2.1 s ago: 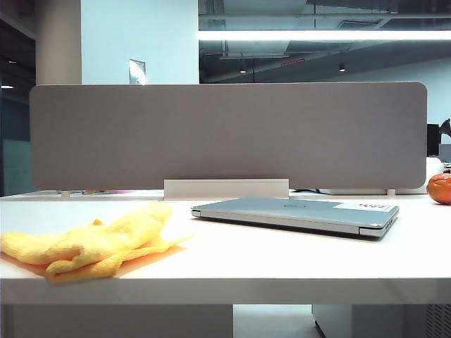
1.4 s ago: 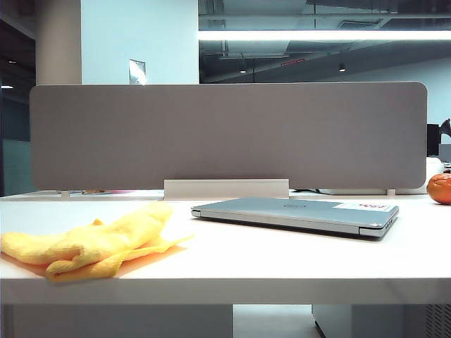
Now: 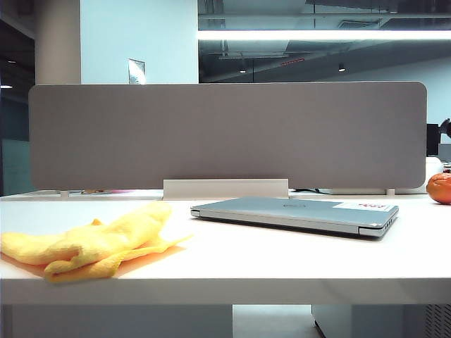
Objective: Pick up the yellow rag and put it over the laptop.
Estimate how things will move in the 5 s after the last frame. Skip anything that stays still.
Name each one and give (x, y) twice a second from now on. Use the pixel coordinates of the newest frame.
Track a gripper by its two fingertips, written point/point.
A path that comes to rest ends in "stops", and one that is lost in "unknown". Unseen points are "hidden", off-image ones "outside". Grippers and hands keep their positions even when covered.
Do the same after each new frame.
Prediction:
yellow rag: (97, 243) (97, 243) (97, 243) (97, 243) (98, 244) (100, 247) (131, 223) (183, 173) (234, 133) (273, 160) (283, 181)
robot's left gripper: outside outside (63, 150)/(67, 149) (99, 196)/(140, 194) (91, 219)/(142, 219) (99, 249)/(150, 261) (123, 250)/(125, 251) (197, 123)/(198, 123) (232, 110)/(233, 109) (270, 138)/(271, 138) (275, 174)/(297, 171)

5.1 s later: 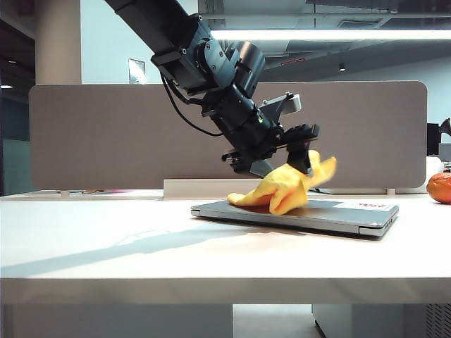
yellow rag: (285, 187) (297, 196) stops
robot's left gripper: (276, 176)/(307, 172) (284, 159)/(324, 145) (271, 107)/(308, 89) (258, 65)/(258, 65) (248, 33)/(248, 33) outside outside outside outside outside outside

